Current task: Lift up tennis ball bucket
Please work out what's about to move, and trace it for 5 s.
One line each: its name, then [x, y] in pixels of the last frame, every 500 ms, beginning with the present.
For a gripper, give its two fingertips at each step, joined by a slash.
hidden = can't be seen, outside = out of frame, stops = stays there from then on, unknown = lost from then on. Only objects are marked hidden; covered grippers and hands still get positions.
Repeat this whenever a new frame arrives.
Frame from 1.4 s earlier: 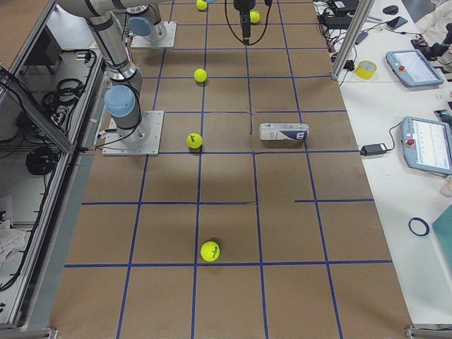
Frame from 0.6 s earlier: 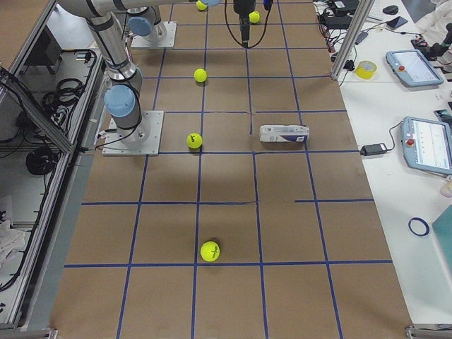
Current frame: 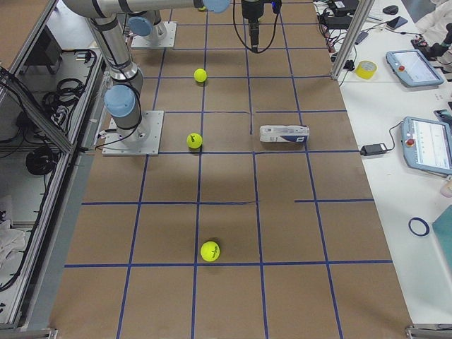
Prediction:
clear tennis ball can with white and blue label: [284, 133] [284, 133] [284, 133] [284, 133] [284, 133] [284, 133] [284, 133] [284, 118] [283, 100] [274, 74] [267, 67]
left gripper: [255, 53]/[254, 48] [268, 74]/[268, 69] [282, 96]/[282, 89] [296, 117]/[296, 110] [300, 133]/[300, 123] [303, 144]/[303, 132] [302, 142]/[302, 130] [303, 122]/[301, 111] [303, 99]/[300, 89] [289, 64]/[283, 58] [276, 53]/[268, 51]

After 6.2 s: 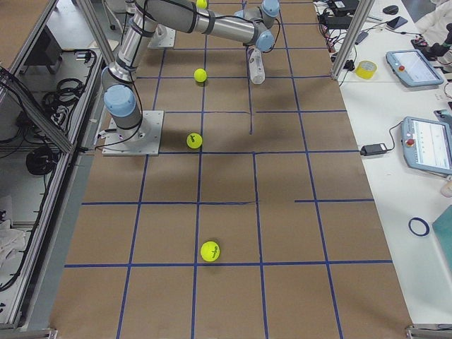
clear tennis ball can with white and blue label: [256, 66] [256, 66] [256, 66] [256, 66] [256, 66] [257, 65] [262, 58] [268, 48] [274, 40] [274, 43] [273, 44]
left gripper: [268, 49]/[258, 47] [278, 54]/[272, 50] [272, 51]/[267, 47] [263, 48]/[261, 43] stops
right gripper: outside outside outside outside [250, 36]/[251, 32] [257, 41]/[257, 37] [263, 39]/[263, 34] [269, 33]/[269, 29] [274, 31]/[274, 25] [273, 36]/[273, 30] [271, 39]/[272, 33]

